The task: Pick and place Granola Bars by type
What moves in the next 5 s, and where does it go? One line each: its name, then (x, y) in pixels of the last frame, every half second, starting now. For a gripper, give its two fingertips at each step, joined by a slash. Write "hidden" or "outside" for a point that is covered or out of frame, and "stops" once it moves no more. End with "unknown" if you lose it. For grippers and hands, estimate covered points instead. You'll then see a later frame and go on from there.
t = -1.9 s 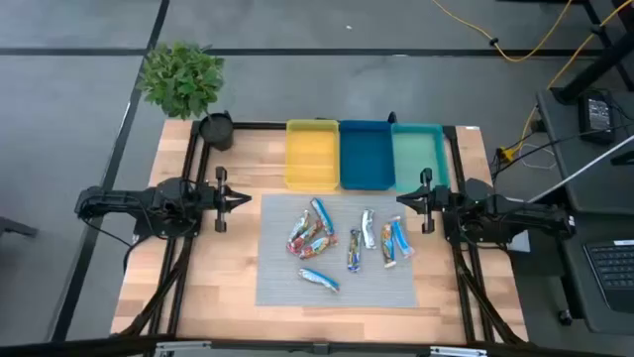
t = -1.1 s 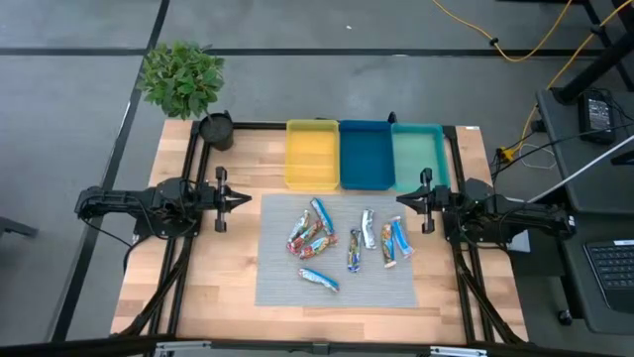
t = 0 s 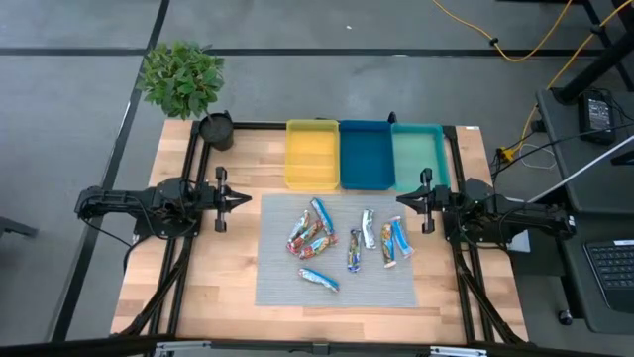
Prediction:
robot's left gripper: (253, 199)/(253, 199) (253, 199)/(253, 199) (252, 195)/(252, 196) (253, 188)/(253, 190) (271, 180)/(273, 191) (303, 203)/(302, 219) (308, 211)/(307, 229) (306, 224)/(303, 241) (311, 233)/(307, 251) (303, 218)/(301, 236) (299, 220)/(298, 237)

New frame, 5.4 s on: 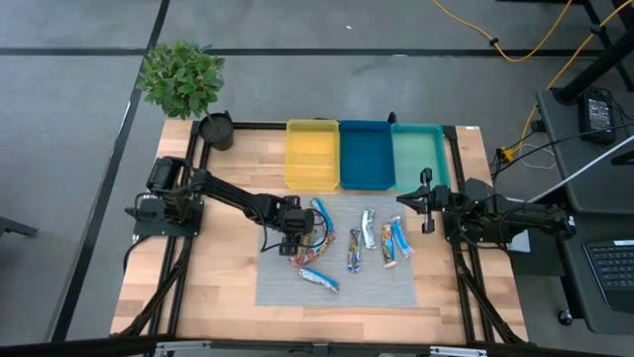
robot's left gripper: (300, 223)/(299, 237) (299, 227)/(299, 231) (300, 218)/(299, 221) (311, 210)/(310, 213) (302, 151)/(303, 155) (296, 124)/(298, 128) (308, 106)/(309, 109) (318, 125)/(318, 128) (319, 132)/(319, 135) (317, 141)/(317, 143) (318, 145)/(318, 147)

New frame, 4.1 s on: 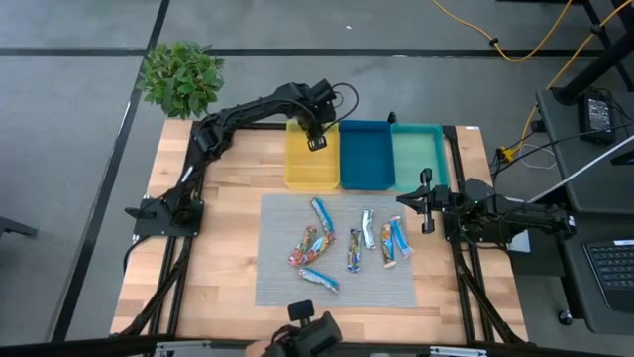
robot's left gripper: (319, 134)/(319, 136) (317, 142)/(317, 144) (318, 144)/(318, 148) (312, 146)/(313, 152) (317, 142)/(318, 147) (323, 160)/(323, 167) (317, 192)/(315, 199) (299, 207)/(296, 214) (314, 209)/(307, 220) (329, 209)/(320, 222) (332, 214)/(321, 226)

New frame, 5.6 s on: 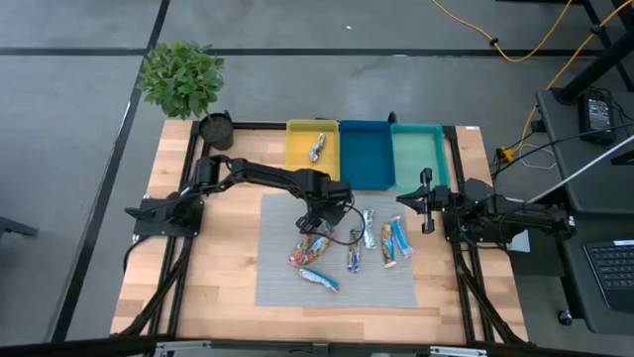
blue granola bar: (322, 216) (324, 215) (325, 214) (331, 213) (337, 209) (339, 198) (342, 176) (350, 145) (361, 122) (364, 129) (364, 149)
robot's left gripper: (330, 212)/(322, 222) (327, 217)/(323, 222) (324, 217)/(323, 218) (331, 214)/(331, 214) (338, 214)/(338, 215) (341, 213)/(341, 214) (343, 193)/(343, 194) (352, 141)/(352, 141) (361, 123)/(361, 123) (365, 132)/(365, 132) (369, 153)/(369, 153)

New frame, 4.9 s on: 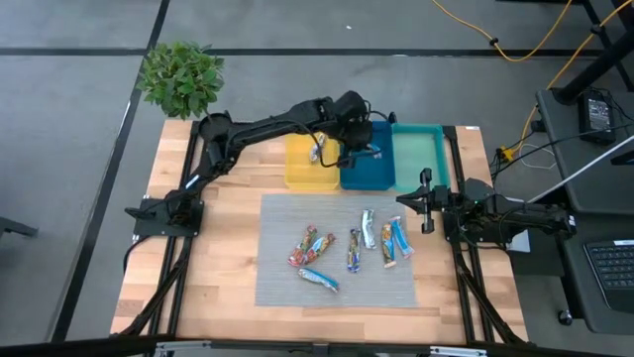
blue granola bar: (365, 147) (362, 158) (360, 167) (359, 175) (363, 177) stops
robot's left gripper: (369, 150)/(369, 150) (368, 159)/(368, 159) (363, 171)/(363, 171) (363, 171)/(362, 173) (358, 167)/(356, 174) (350, 162)/(349, 168) (323, 192)/(321, 196) (318, 207)/(315, 212) (292, 205)/(291, 211) (285, 221)/(284, 226) (296, 229)/(295, 235)

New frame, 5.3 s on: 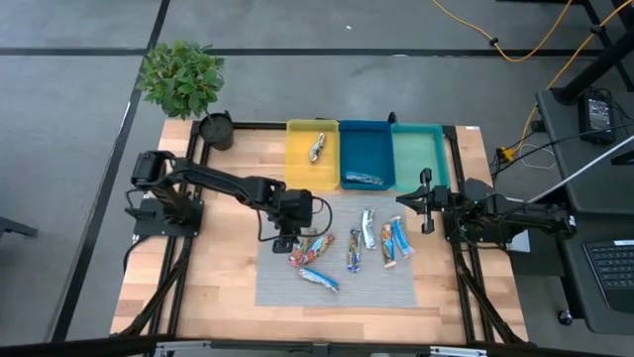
red multicoloured granola bar: (302, 246) (302, 246) (302, 246) hidden hidden (304, 215) (304, 217) (305, 219) (310, 217) (317, 213) (324, 210)
robot's left gripper: (300, 235)/(298, 244) (305, 239)/(301, 254) (307, 241)/(304, 255) (307, 242)/(306, 248) (304, 232)/(304, 234) (308, 219)/(308, 220) (310, 221)/(309, 223) (311, 223)/(310, 224) (313, 222)/(313, 224) (325, 212)/(324, 214) (330, 210)/(330, 211)
robot's right gripper: (396, 200)/(396, 198) (396, 200)/(396, 198) (396, 200)/(396, 198) (396, 200)/(396, 198) (396, 200)/(396, 198) (396, 200)/(396, 198) (396, 200)/(396, 198) (398, 197)/(398, 196) (403, 191)/(402, 187) (403, 190)/(402, 171) (382, 193)/(382, 173)

